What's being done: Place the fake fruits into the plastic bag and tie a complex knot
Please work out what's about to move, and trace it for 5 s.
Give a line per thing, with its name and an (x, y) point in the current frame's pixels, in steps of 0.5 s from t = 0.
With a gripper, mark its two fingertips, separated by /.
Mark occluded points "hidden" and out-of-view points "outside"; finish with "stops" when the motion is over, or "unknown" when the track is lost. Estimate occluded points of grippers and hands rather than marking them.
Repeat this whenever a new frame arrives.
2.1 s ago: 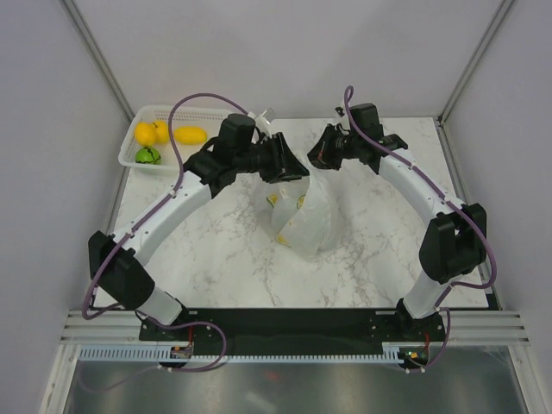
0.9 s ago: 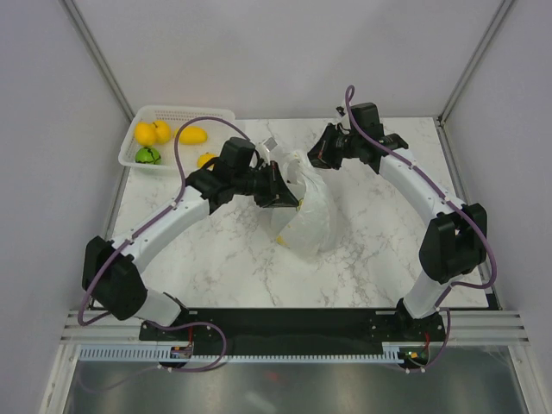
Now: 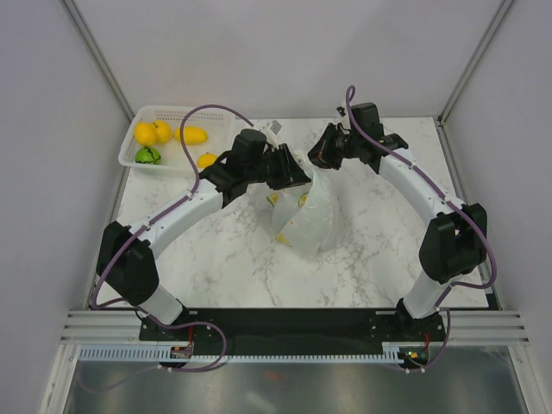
robot's left gripper: (305, 181)/(310, 179) (306, 176)/(312, 174) (307, 169)/(314, 167) (307, 169)/(316, 168) (307, 164)/(317, 164) (307, 162)/(317, 162) (300, 168)/(310, 168) (277, 173)/(282, 172) (286, 177)/(290, 175) (296, 175)/(301, 173) (303, 172)/(310, 170)

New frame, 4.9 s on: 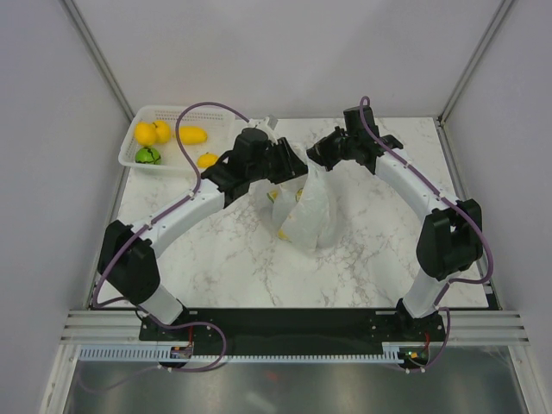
translucent white plastic bag: (304, 205) (304, 204) (305, 203) (301, 201) (296, 199) (295, 198) (290, 198) (291, 206) (316, 206) (324, 205) (324, 205)
robot's left gripper: (303, 172)/(310, 169) (306, 169)/(315, 166) (312, 165)/(312, 165) (302, 169)/(302, 169) (289, 167)/(289, 167) (275, 180)/(275, 180) (258, 175)/(258, 175) (242, 199)/(242, 199) (221, 204)/(221, 204) (220, 189)/(247, 179) (251, 202)/(272, 184)
robot's right gripper: (298, 157)/(298, 157) (298, 156)/(298, 156) (298, 153)/(298, 153) (298, 151)/(298, 151) (301, 144)/(301, 144) (309, 151)/(309, 151) (319, 151)/(319, 151) (337, 169)/(337, 169) (382, 181)/(382, 181) (365, 165)/(391, 178) (367, 174)/(385, 196)

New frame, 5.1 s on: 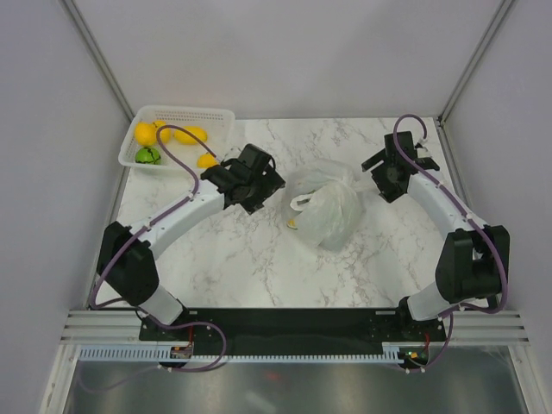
translucent white plastic bag: (324, 205) (324, 205) (324, 205) (324, 205) (324, 205) (324, 205) (319, 201) (311, 196) (316, 197) (350, 197) (359, 198)
robot's left gripper: (262, 204)/(282, 186) (284, 204)/(300, 186) (288, 204)/(302, 187) (293, 195)/(307, 177) (298, 201)/(310, 184) (298, 205)/(307, 191) (296, 197)/(296, 197) (274, 175)/(274, 175) (256, 182)/(256, 182) (201, 151)/(201, 151) (220, 159)/(242, 142)
robot's right gripper: (366, 171)/(381, 193) (365, 171)/(376, 189) (366, 172)/(376, 188) (367, 172)/(377, 188) (368, 171)/(377, 185) (369, 172)/(377, 182) (370, 178)/(370, 178) (367, 170)/(367, 170) (374, 183)/(374, 183) (415, 154)/(415, 154) (398, 140)/(413, 160)

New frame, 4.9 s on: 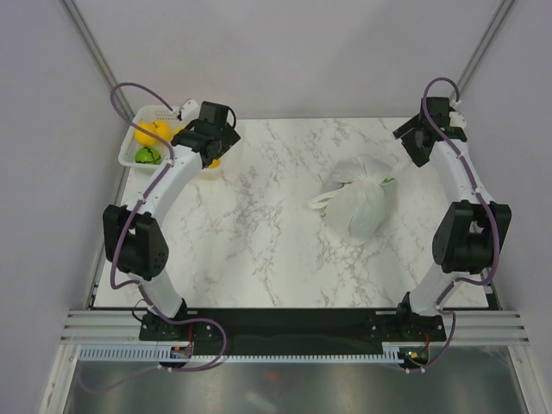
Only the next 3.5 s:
translucent white plastic bag: (359, 198) (359, 198) (359, 198) (360, 198) (349, 195) (318, 181) (287, 161) (285, 159)
robot's left gripper: (212, 156)/(231, 140) (281, 201)/(302, 186) (302, 211)/(321, 195) (319, 206)/(328, 196) (311, 191)/(311, 191) (274, 161)/(274, 161) (216, 143)/(238, 124) (192, 184)/(217, 172)
robot's right gripper: (398, 139)/(412, 158) (406, 165)/(421, 181) (406, 168)/(420, 184) (407, 169)/(419, 183) (407, 175)/(407, 175) (373, 158)/(373, 158) (367, 124)/(386, 143) (379, 147)/(405, 157)

